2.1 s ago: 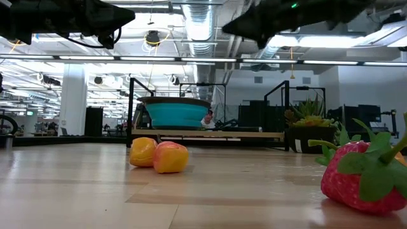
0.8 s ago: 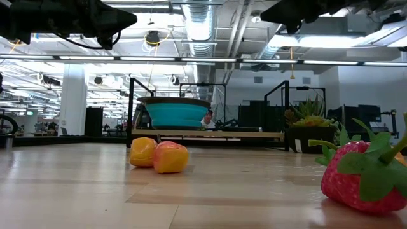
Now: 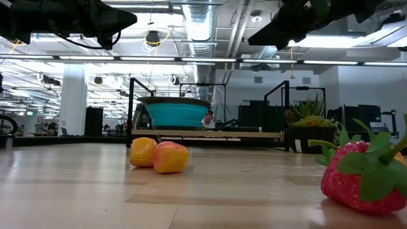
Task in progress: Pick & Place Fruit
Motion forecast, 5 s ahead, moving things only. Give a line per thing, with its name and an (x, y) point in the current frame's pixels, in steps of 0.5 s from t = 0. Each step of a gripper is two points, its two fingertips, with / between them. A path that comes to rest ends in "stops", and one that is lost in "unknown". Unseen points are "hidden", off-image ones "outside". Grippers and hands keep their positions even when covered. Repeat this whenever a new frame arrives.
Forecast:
robot's right gripper: (248, 41)/(248, 41) (255, 49)/(255, 49) (285, 36)/(285, 36) (292, 43)/(292, 43) (295, 55)/(295, 55) (295, 55)/(295, 55) (297, 60)/(297, 60) stops

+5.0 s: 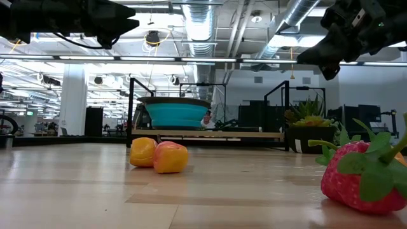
robot's right gripper: (297, 59)/(297, 59) (301, 58)/(301, 58) (305, 54)/(304, 57) (314, 51)/(309, 66) (341, 64)/(338, 78) (365, 81)/(364, 94) (366, 81)/(365, 94) (366, 81)/(363, 93) (341, 62)/(340, 76) (331, 40)/(331, 48) (378, 63)/(378, 64)

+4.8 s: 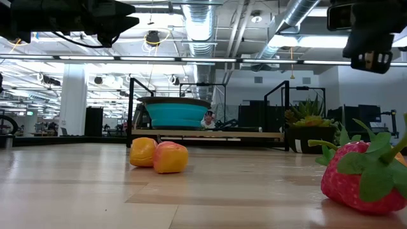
robot's right gripper: (345, 54)/(345, 56) outside outside outside outside outside outside outside outside outside outside

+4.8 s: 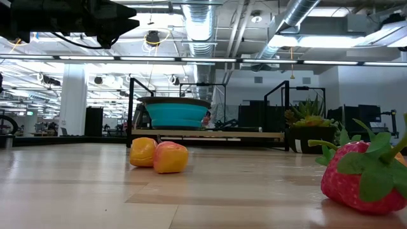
orange-yellow toy peach: hidden hidden hidden hidden hidden (267, 67) (203, 62) (183, 76) hidden hidden hidden
robot's right gripper: outside outside outside outside outside (262, 66)/(262, 73) (189, 59)/(192, 62) (177, 85)/(181, 86) (179, 87)/(185, 89) (182, 80)/(188, 82) (186, 84)/(186, 84)

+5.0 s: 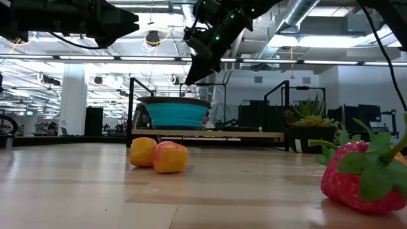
robot's right gripper: (186, 84)/(186, 84) (179, 82)/(179, 82) (205, 72)/(205, 72) (238, 55)/(238, 55) (282, 39)/(282, 39) (377, 83)/(377, 83) outside outside outside outside outside

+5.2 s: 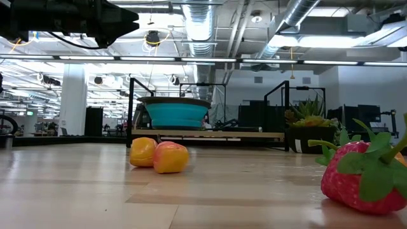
red-yellow toy peach: hidden hidden hidden hidden (308, 65) (230, 48) (204, 48) (184, 60) (179, 83) (182, 91) hidden
robot's right gripper: outside outside outside outside (307, 67)/(303, 73) (223, 46)/(225, 50) (207, 41)/(210, 44) (172, 58)/(176, 60) (175, 89)/(179, 90) (176, 91)/(184, 92) (192, 88)/(193, 88)

